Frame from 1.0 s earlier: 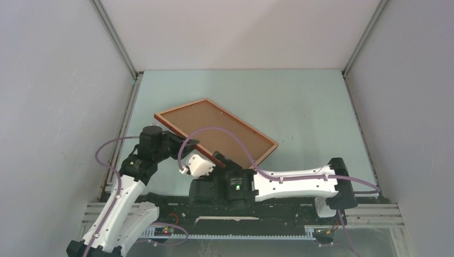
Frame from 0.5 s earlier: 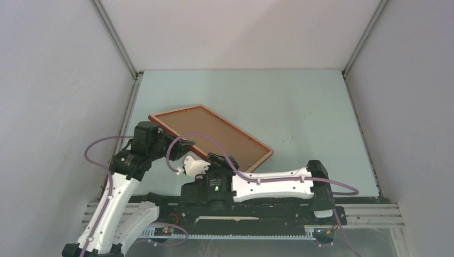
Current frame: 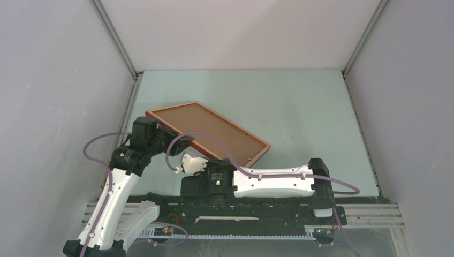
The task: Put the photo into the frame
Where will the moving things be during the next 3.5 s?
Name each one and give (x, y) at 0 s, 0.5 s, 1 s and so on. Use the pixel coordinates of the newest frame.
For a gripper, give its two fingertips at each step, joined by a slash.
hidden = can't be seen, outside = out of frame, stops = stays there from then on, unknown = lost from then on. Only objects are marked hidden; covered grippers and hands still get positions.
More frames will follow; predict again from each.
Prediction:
red wooden picture frame with sunset photo: (209, 136) (224, 102) (272, 97) (293, 111) (303, 123) (306, 130) (306, 135) (306, 135)
robot's left gripper: (191, 139)/(192, 138) (159, 122)/(168, 104) (142, 128)/(154, 111) (156, 131)/(169, 116) (163, 133)/(176, 120) (165, 131)/(179, 120) (159, 113)/(174, 108) (126, 103)/(143, 104)
robot's right gripper: (227, 159)/(228, 159) (244, 121)/(246, 119) (303, 97)/(305, 97) (326, 138)/(327, 140) (340, 150)/(342, 154) (345, 134)/(359, 152) (303, 120)/(321, 121) (339, 140)/(359, 126)

